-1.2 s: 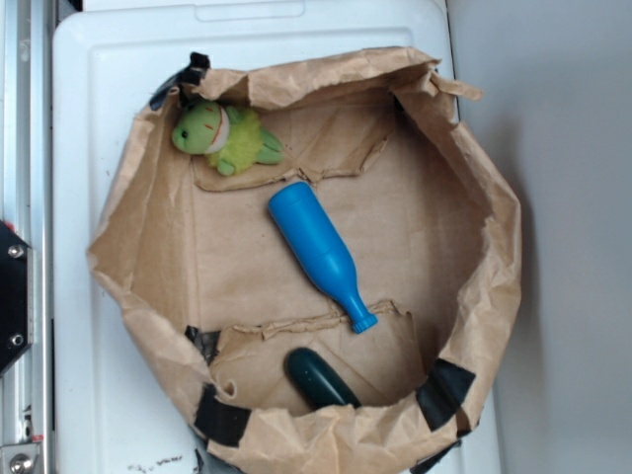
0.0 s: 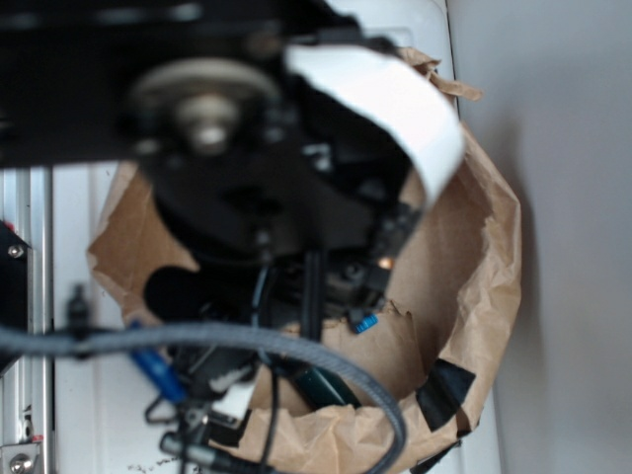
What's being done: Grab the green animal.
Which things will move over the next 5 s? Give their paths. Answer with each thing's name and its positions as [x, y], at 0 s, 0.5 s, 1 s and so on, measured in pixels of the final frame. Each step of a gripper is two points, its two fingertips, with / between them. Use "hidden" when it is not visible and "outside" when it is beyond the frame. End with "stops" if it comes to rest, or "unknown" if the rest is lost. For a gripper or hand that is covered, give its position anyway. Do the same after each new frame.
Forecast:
black robot gripper: [311, 128]/[252, 276] [326, 128]/[268, 276] [322, 128]/[267, 269] [301, 131]/[251, 249] [291, 131]/[244, 233] [282, 126]/[237, 223] [264, 131]/[217, 222] [259, 126]/[210, 222] [284, 114]/[235, 222] [291, 111]/[244, 217] [270, 116]/[228, 210]

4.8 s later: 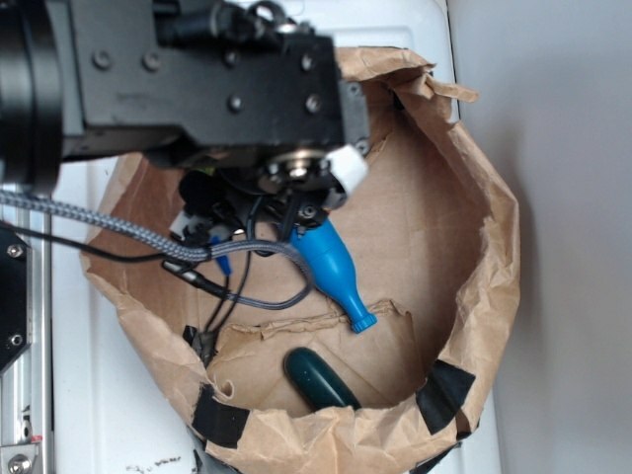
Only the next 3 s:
green plush animal: [205, 146] hidden hidden hidden hidden hidden [235, 153]
black robot gripper: [281, 109]/[237, 207] [257, 125]/[218, 212] [251, 128]/[216, 209] [248, 126]/[221, 198] [247, 114]/[225, 173] [246, 124]/[227, 176] [265, 128]/[247, 180]

